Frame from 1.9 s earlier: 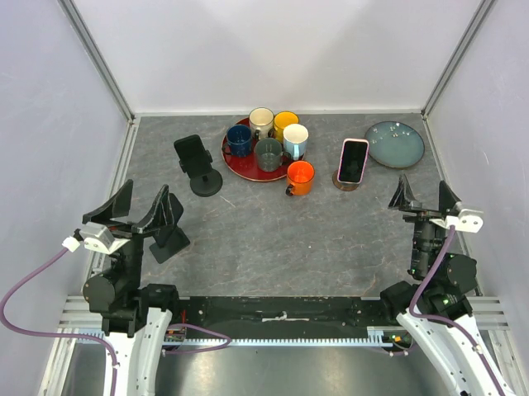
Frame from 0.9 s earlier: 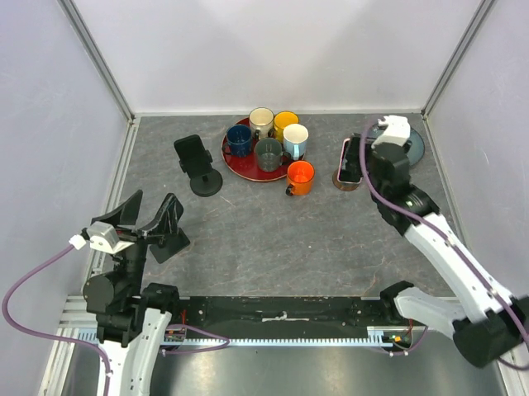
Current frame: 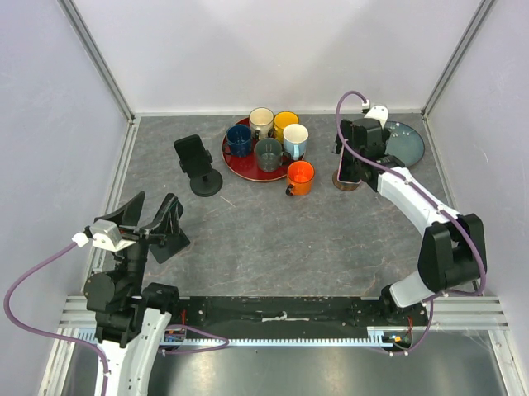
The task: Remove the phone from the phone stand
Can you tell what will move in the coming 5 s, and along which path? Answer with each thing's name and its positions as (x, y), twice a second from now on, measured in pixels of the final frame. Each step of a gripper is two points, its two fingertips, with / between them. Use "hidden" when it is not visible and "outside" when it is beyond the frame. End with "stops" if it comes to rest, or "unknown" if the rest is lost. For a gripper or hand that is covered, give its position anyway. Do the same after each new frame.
phone with pink case: (353, 161) (353, 161) (353, 162) (355, 163) (360, 160) (372, 163) (387, 191) (391, 212) stops
robot's left gripper: (144, 190)/(174, 195) (144, 190)/(174, 195) (144, 190)/(174, 195) (144, 190)/(174, 195) (144, 190)/(174, 195) (147, 191)/(177, 197) (152, 194)/(181, 202) (157, 196)/(185, 205) stops
robot's right gripper: (343, 142)/(370, 147) (342, 147)/(370, 152) (345, 148)/(369, 151) (348, 153)/(372, 156) (348, 149)/(373, 152) (365, 146)/(392, 150) (383, 177)/(409, 183) (383, 197)/(407, 202) (383, 199)/(406, 205) (382, 200)/(405, 207) (387, 183)/(413, 194)

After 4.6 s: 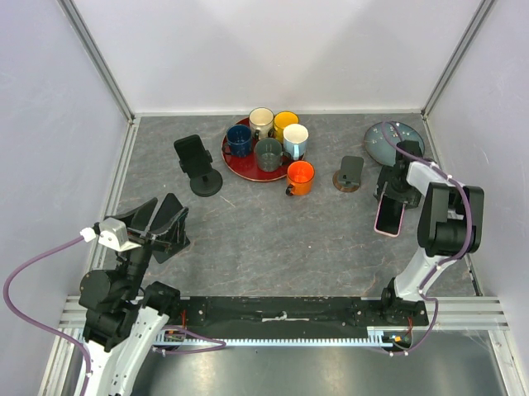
robot's left gripper: (157, 197)/(186, 205) (155, 197)/(184, 204) (148, 197)/(178, 199) (146, 195)/(177, 191) (155, 205)/(186, 203) (160, 209)/(189, 208) (161, 209)/(189, 209) (164, 211)/(186, 211) (168, 211)/(181, 211) (163, 206)/(168, 206) (156, 199)/(161, 199)
robot's right gripper: (381, 200)/(406, 208) (387, 170)/(414, 182) (334, 161)/(358, 165) (301, 183)/(323, 182) (294, 198)/(315, 195) (294, 202)/(315, 198) stops

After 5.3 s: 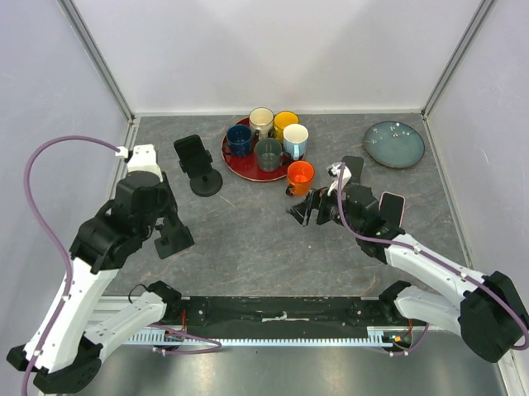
black phone: (164, 196) (209, 181) (232, 185) (235, 186) (234, 187) (230, 200) (286, 182) (341, 214) (343, 223) stops
robot's left gripper: (162, 192)/(167, 192) (198, 173)/(201, 172) (220, 177)/(222, 176) (222, 179)/(225, 178) (221, 181)/(224, 180) (180, 169)/(207, 163) (171, 174)/(202, 172) (164, 176)/(196, 175) stops
robot's right gripper: (288, 209)/(307, 202) (267, 221)/(285, 200) (234, 230)/(255, 203) (226, 209)/(249, 189) (240, 195)/(241, 195) (242, 207)/(243, 206) (303, 196)/(304, 195) (343, 223)/(344, 224) (342, 231)/(343, 232) (343, 231)/(348, 235) (344, 222)/(362, 234)

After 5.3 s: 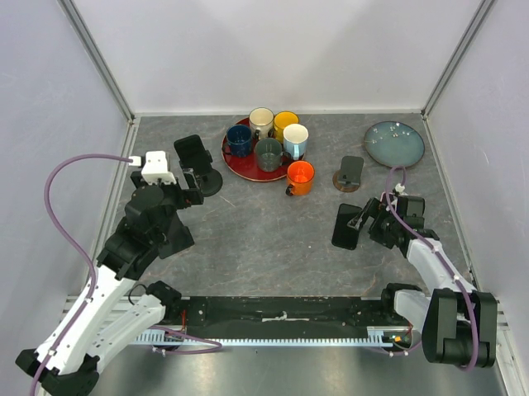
black round-base phone stand: (202, 173) (202, 173) (202, 173) (202, 173) (200, 174) (200, 174) (200, 174) (200, 174) (204, 177) (238, 194) (271, 220)
black phone with matte face: (193, 156) (193, 156) (193, 156) hidden hidden hidden hidden hidden (200, 161) (229, 175) (262, 200)
robot's left gripper: (167, 178)/(198, 177) (173, 184)/(204, 181) (176, 171)/(206, 164) (177, 155)/(205, 144) (174, 152)/(202, 141) (174, 153)/(202, 143) (170, 153)/(198, 142) (172, 154)/(197, 144) (176, 157)/(200, 150) (214, 168)/(239, 170) (255, 189)/(277, 200)
robot's right gripper: (349, 224)/(369, 236) (347, 218)/(369, 227) (337, 219)/(360, 224) (330, 219)/(352, 221) (329, 220)/(351, 221) (329, 220)/(351, 221) (329, 220)/(351, 222) (329, 220)/(351, 222) (329, 220)/(350, 222) (325, 219)/(345, 218) (309, 222)/(326, 210)

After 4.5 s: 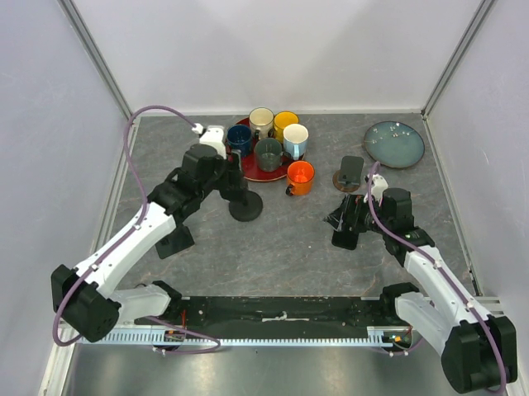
black round-base phone stand: (241, 196) (273, 222) (271, 240) (274, 247) (274, 247) (270, 241) (269, 238) (266, 238) stops
black phone with matte face: (232, 177) (264, 202) (259, 218) (261, 225) (261, 224) (256, 220) (256, 216) (255, 211) (252, 210) (249, 211) (246, 214)
robot's left gripper: (219, 170)/(243, 173) (257, 190)/(278, 202) (262, 205)/(277, 225) (269, 214)/(279, 237) (267, 213)/(278, 236) (257, 205)/(273, 225) (255, 202)/(273, 219) (255, 198)/(273, 213) (253, 198)/(270, 214) (255, 201)/(267, 219) (249, 204)/(259, 224)
robot's right gripper: (325, 218)/(344, 217) (307, 223)/(323, 210) (280, 244)/(290, 221) (274, 247)/(281, 220) (277, 248)/(287, 223) (271, 246)/(284, 225) (264, 239)/(278, 224) (264, 232)/(265, 231) stops

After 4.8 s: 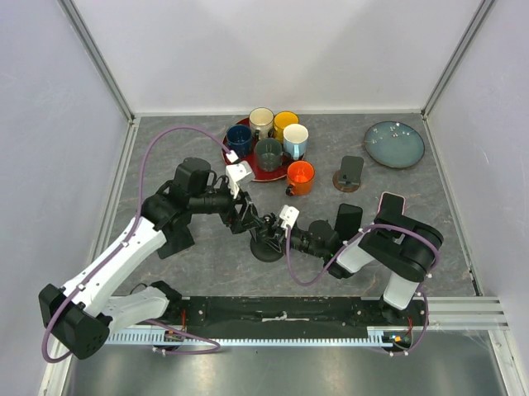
black round-base phone stand: (264, 236) (262, 236) (262, 235) (264, 234) (266, 231) (268, 229) (270, 227) (274, 226) (277, 226) (275, 226) (270, 228)
black phone with matte face: (247, 214) (242, 215) (243, 216) (249, 213) (256, 211) (260, 209) (263, 206) (268, 204) (269, 204) hidden hidden
robot's left gripper: (252, 204)/(262, 224) (241, 205)/(251, 224) (239, 204)/(252, 220) (243, 202)/(262, 213) (246, 202)/(269, 210) (247, 201)/(275, 208) (247, 202)/(276, 207) (252, 194)/(280, 198) (255, 196)/(280, 200) (266, 199)/(269, 200) (259, 201)/(261, 201)
robot's right gripper: (261, 234)/(263, 231) (258, 233)/(260, 230) (258, 232)/(260, 228) (260, 229)/(263, 226) (263, 227)/(265, 224) (265, 224)/(268, 221) (268, 221)/(271, 219) (274, 220)/(278, 218) (277, 219)/(281, 218) (277, 219)/(282, 217) (269, 222)/(273, 220)

